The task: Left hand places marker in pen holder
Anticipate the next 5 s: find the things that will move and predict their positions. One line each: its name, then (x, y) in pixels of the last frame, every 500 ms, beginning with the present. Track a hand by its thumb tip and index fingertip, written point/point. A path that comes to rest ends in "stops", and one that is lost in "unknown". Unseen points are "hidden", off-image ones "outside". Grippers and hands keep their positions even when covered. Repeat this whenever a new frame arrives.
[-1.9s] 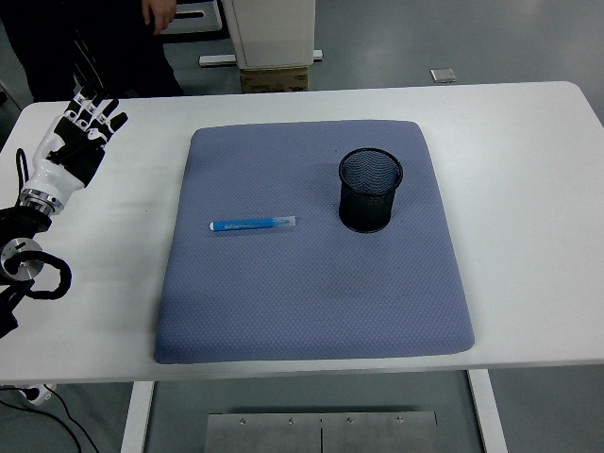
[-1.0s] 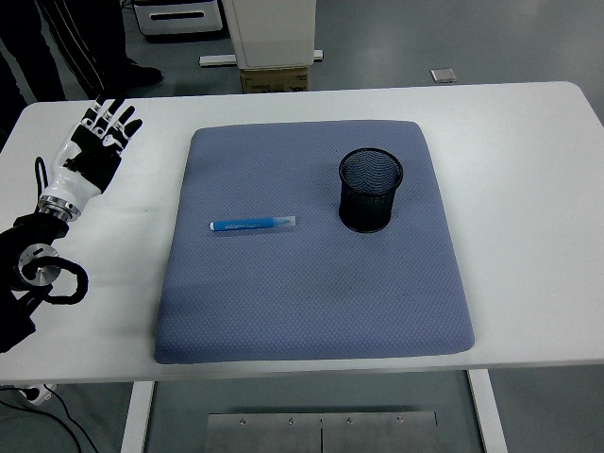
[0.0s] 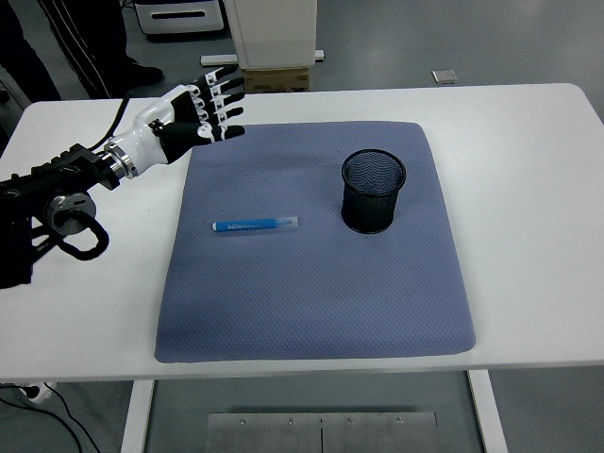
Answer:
left robot hand: (243, 130)/(243, 110) (268, 200)/(297, 130) (241, 209)/(282, 144) (231, 228)/(272, 169) (241, 231)/(285, 173) (249, 245)/(299, 191) (251, 248)/(302, 194) (257, 240)/(298, 205) (251, 240)/(290, 212) (242, 236)/(280, 213) (249, 234)/(279, 217)

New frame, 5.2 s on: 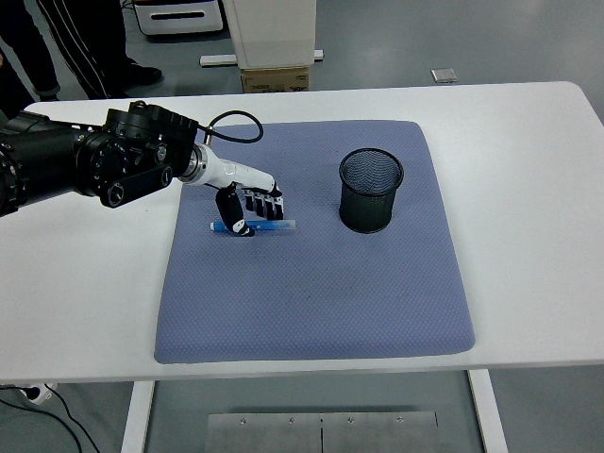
blue marker: (253, 226) (261, 226) (263, 226) (267, 222) (264, 229) (264, 231) (264, 231) (265, 232) (265, 232) (266, 233) (271, 228)
left robot hand: (253, 233)/(280, 219) (258, 230)/(274, 228) (260, 228)/(276, 227) (268, 216)/(282, 218) (273, 217)/(292, 218) (274, 236)/(295, 232) (277, 235)/(297, 233) (276, 241)/(299, 237) (275, 245)/(303, 238) (276, 243)/(295, 242) (275, 239)/(290, 241)

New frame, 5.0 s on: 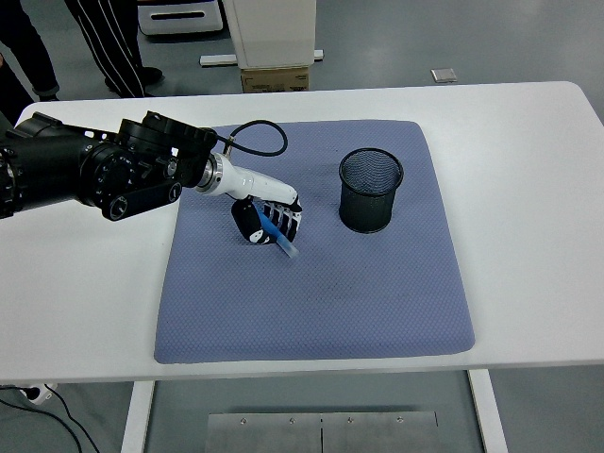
blue marker: (271, 228) (280, 212) (306, 179) (363, 159) (399, 164) (408, 164) (403, 150) (401, 144) (379, 176) (373, 182) (373, 182)
left robot hand: (275, 240)/(290, 242) (284, 223)/(298, 224) (312, 193)/(328, 192) (371, 176)/(388, 174) (409, 180)/(429, 174) (421, 176)/(440, 167) (418, 154)/(435, 141) (416, 146)/(430, 130) (419, 153)/(431, 104) (379, 88)/(379, 20) (242, 58)/(221, 11)

